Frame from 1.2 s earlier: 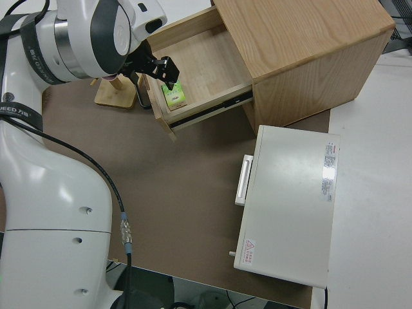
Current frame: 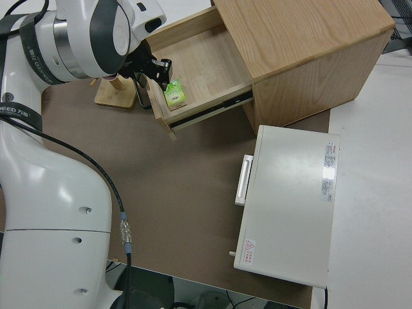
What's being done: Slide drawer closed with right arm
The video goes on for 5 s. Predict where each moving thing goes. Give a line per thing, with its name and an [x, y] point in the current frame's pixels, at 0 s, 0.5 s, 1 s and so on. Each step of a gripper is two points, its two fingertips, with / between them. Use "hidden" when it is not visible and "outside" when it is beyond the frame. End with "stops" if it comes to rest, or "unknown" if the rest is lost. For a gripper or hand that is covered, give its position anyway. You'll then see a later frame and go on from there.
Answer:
wooden drawer with black handle: [192, 73] [192, 73] [192, 73] [192, 73] [192, 73] [192, 73] [192, 73] [192, 73] [192, 73] [200, 69] [213, 64]
small green carton: [174, 95] [174, 95] [174, 95] [174, 95] [174, 95] [174, 95] [174, 95] [174, 95] [174, 95] [182, 91] [195, 86]
black robot gripper: [164, 89]/[165, 63] [156, 89]/[159, 77] [140, 90]/[144, 83] [123, 91]/[126, 86] [107, 93]/[110, 90] [107, 99]/[110, 95] [106, 105]/[110, 101] [112, 107]/[115, 103] [123, 105]/[127, 102] [138, 102]/[142, 98] [156, 97]/[160, 93]

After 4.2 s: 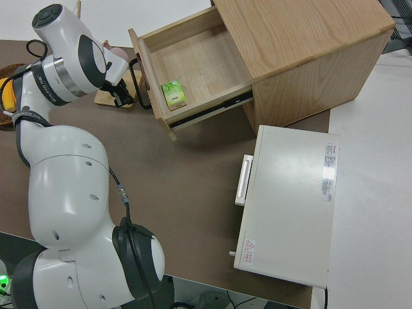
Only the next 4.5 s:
wooden drawer with black handle: [192, 73] [205, 67] [218, 62] [233, 56] [250, 49] [266, 42] [274, 39] stops
small green carton: [174, 95] [187, 89] [201, 84] [210, 80] hidden hidden hidden hidden hidden hidden
black robot gripper: [127, 105]/[131, 101] [145, 100]/[149, 96] [163, 95]/[167, 91] [181, 90]/[184, 86] [199, 86]/[202, 83] [216, 83]/[219, 79] [224, 81]/[227, 77] [205, 81]/[208, 77] [167, 83]/[171, 79] [145, 94]/[149, 90]

